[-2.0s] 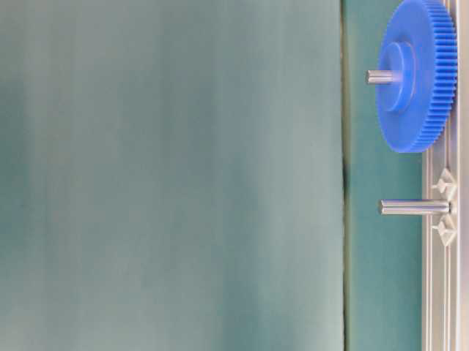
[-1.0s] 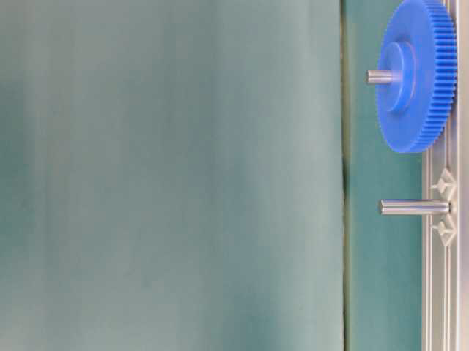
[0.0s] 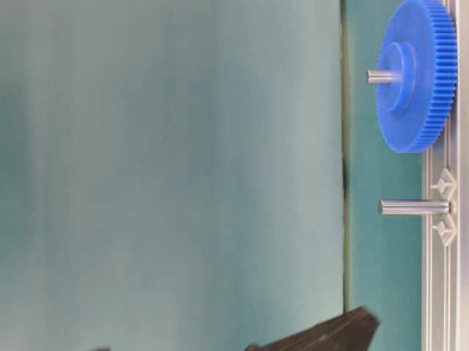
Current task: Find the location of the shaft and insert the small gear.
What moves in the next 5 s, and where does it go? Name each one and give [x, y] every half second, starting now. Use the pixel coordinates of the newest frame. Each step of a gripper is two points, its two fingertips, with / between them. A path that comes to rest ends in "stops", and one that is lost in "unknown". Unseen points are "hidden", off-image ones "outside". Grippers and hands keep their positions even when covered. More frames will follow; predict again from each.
robot's left gripper: [344, 319]/[345, 321] [398, 278]/[400, 280] [436, 267]/[439, 269] outside outside outside outside outside outside outside outside

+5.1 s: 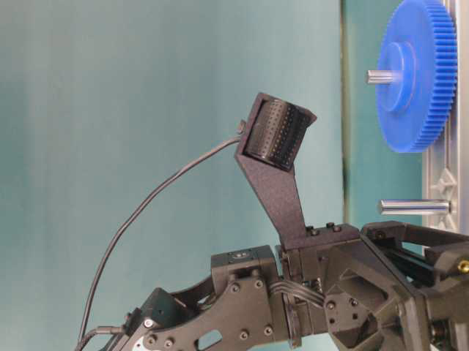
small blue gear: hidden hidden hidden hidden hidden [452, 253] [388, 245] [335, 238] [328, 225] [345, 217] [351, 214]
robot's left gripper: outside outside outside outside outside [415, 233]/[460, 256] [326, 222]/[348, 236] [292, 220]/[308, 235] [288, 206]/[303, 219] [305, 200]/[323, 213] [310, 197]/[329, 208]

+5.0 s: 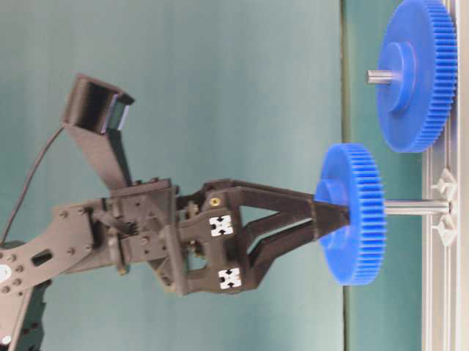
small blue gear: [351, 214] [370, 206] [373, 207] [375, 208] [377, 208] [377, 208] [377, 208] [384, 208] [409, 208] [422, 208] [431, 208]
robot's left gripper: [310, 197]/[329, 208] [329, 191]/[351, 200] [341, 184]/[365, 193] [341, 189]/[364, 198] [339, 201]/[361, 210] [336, 198]/[359, 207] [335, 197]/[357, 206] [351, 196]/[375, 204] [352, 196]/[386, 204] [332, 186]/[361, 190] [311, 186]/[336, 191]

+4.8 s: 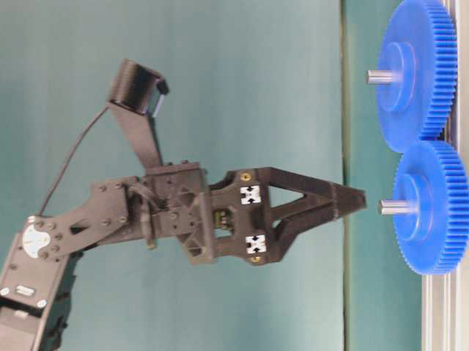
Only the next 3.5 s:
robot's left gripper: [327, 188]/[355, 193] [288, 185]/[308, 191] [287, 191]/[308, 200] [280, 191]/[298, 200] [279, 193]/[297, 199] [279, 193]/[297, 199] [281, 197]/[299, 204] [279, 196]/[297, 204]

